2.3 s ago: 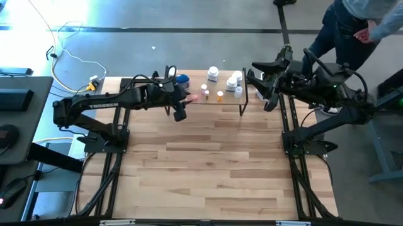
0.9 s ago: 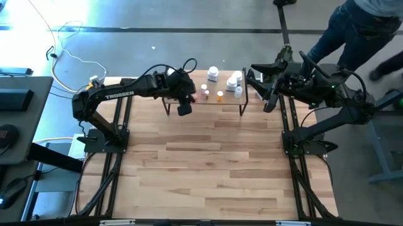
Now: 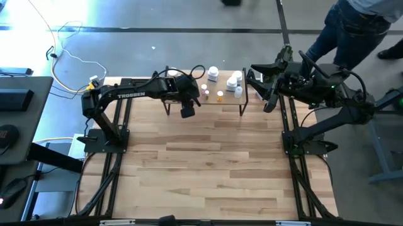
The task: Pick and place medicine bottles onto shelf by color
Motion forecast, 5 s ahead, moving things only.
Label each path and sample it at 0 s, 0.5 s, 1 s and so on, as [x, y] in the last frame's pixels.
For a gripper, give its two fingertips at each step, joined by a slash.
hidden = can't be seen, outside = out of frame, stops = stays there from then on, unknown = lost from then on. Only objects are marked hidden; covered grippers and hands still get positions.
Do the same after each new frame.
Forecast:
pink bottle with white cap: hidden hidden hidden hidden hidden [194, 119] [194, 127] [194, 137] [194, 145] [197, 139] [198, 140]
robot's left gripper: [191, 96]/[193, 102] [192, 98]/[193, 103] [192, 100]/[193, 103] [192, 99]/[193, 102] [191, 100]/[192, 103] [192, 112]/[192, 116] [191, 133]/[190, 136] [193, 144]/[192, 146] [197, 147]/[196, 148] [202, 142]/[201, 143] [203, 143]/[201, 143]
robot's right gripper: [246, 78]/[250, 67] [246, 78]/[250, 67] [246, 78]/[250, 67] [246, 78]/[250, 67] [244, 82]/[247, 72] [226, 103]/[228, 96] [211, 125]/[213, 119] [204, 144]/[207, 140] [200, 149]/[202, 146] stops

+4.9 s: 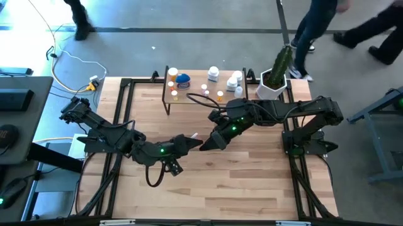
pink bottle with white cap: [198, 140] [198, 140] [198, 129] [200, 109] [207, 87] [213, 72] stops
robot's left gripper: [202, 143]/[201, 143] [203, 143]/[201, 144] [200, 133]/[199, 137] [196, 109]/[196, 115] [193, 86]/[195, 93] [194, 77]/[198, 84] [204, 78]/[208, 85] [210, 73]/[213, 80] [211, 68]/[214, 74] stops
robot's right gripper: [200, 149]/[201, 148] [200, 149]/[201, 148] [199, 144]/[200, 143] [198, 121]/[199, 120] [204, 98]/[206, 97] [211, 79]/[213, 77] [215, 74]/[216, 71] [216, 79]/[216, 77] [214, 80]/[214, 77] [212, 83]/[212, 80] [212, 83]/[212, 80]

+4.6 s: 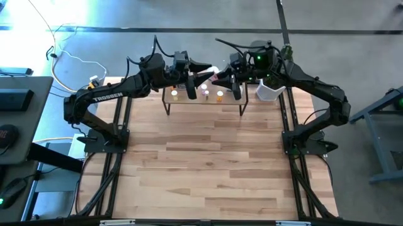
pink bottle with white cap: [213, 73] [213, 73] [213, 73] [212, 74] [205, 75] [198, 87] [188, 97] [187, 102] [189, 99] [189, 97] [188, 95]
robot's left gripper: [211, 65]/[213, 72] [212, 66]/[213, 71] [212, 67]/[213, 71] [211, 67]/[213, 72] [206, 68]/[208, 72] [197, 76]/[199, 81] [189, 90]/[192, 94] [188, 97]/[191, 101] [189, 93]/[192, 97] [188, 89]/[191, 92] [188, 89]/[192, 93]
robot's right gripper: [212, 83]/[212, 80] [212, 83]/[212, 80] [212, 83]/[212, 81] [212, 82]/[213, 75] [220, 75]/[222, 68] stops

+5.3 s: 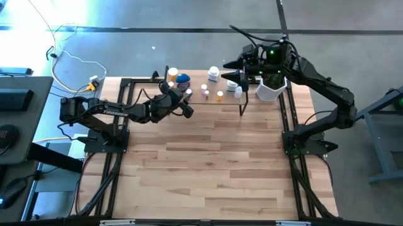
robot's left gripper: [188, 89]/[192, 93] [188, 89]/[193, 95] [190, 84]/[196, 90] [185, 85]/[189, 92] [167, 106]/[168, 115] [163, 123]/[163, 131] [163, 129]/[162, 136] stops
robot's right gripper: [221, 75]/[223, 67] [221, 75]/[223, 67] [221, 75]/[223, 67] [221, 74]/[223, 68] [216, 83]/[217, 74] [214, 90]/[217, 83] [237, 82]/[238, 74] [263, 100]/[263, 91] [257, 119]/[256, 111] [254, 125]/[253, 118] [252, 124]/[252, 118]

